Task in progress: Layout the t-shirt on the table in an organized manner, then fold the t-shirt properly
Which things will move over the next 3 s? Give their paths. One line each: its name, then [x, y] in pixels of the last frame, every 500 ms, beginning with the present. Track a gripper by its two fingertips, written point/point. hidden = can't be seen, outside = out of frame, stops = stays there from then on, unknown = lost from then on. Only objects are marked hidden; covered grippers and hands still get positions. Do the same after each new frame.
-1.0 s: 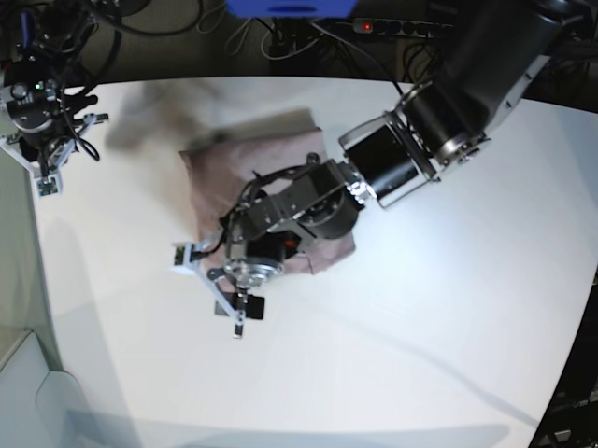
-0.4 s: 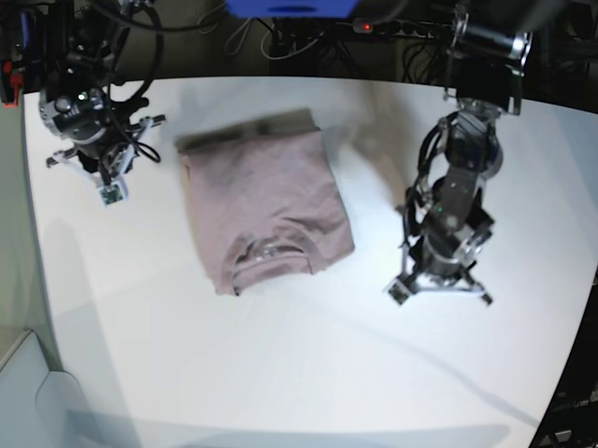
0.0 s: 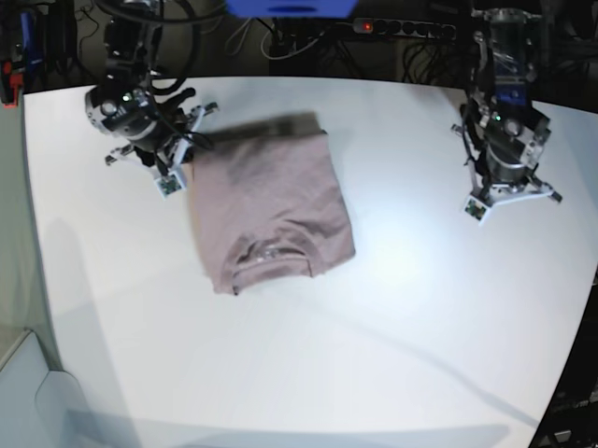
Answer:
mauve t-shirt: [267, 206] [283, 212] stops
robot's left gripper: [501, 182]/[498, 180] [518, 152]/[515, 150] [487, 81]/[487, 81] [443, 24]/[442, 24] outside outside [401, 24]/[401, 24]
robot's right gripper: [195, 158]/[188, 161] [210, 145]/[204, 148] [123, 71]/[120, 72] [146, 5]/[145, 5] outside outside [196, 4]/[195, 4]

